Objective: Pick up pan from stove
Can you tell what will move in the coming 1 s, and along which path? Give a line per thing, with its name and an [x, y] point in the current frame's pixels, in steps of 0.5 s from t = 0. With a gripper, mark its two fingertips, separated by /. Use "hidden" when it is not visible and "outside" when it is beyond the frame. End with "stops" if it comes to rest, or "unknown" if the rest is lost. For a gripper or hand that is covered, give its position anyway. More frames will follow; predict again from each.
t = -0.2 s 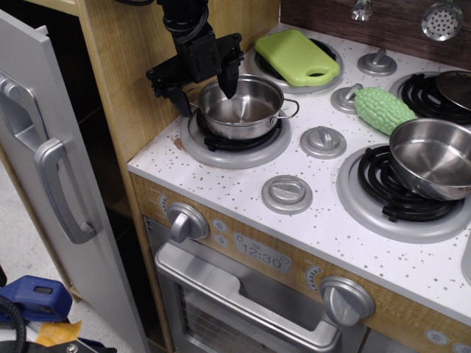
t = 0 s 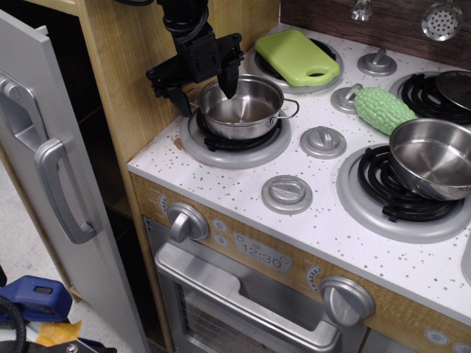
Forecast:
black robot gripper: [187, 116]/[230, 98] [190, 129]/[230, 113] [214, 129]/[229, 120]

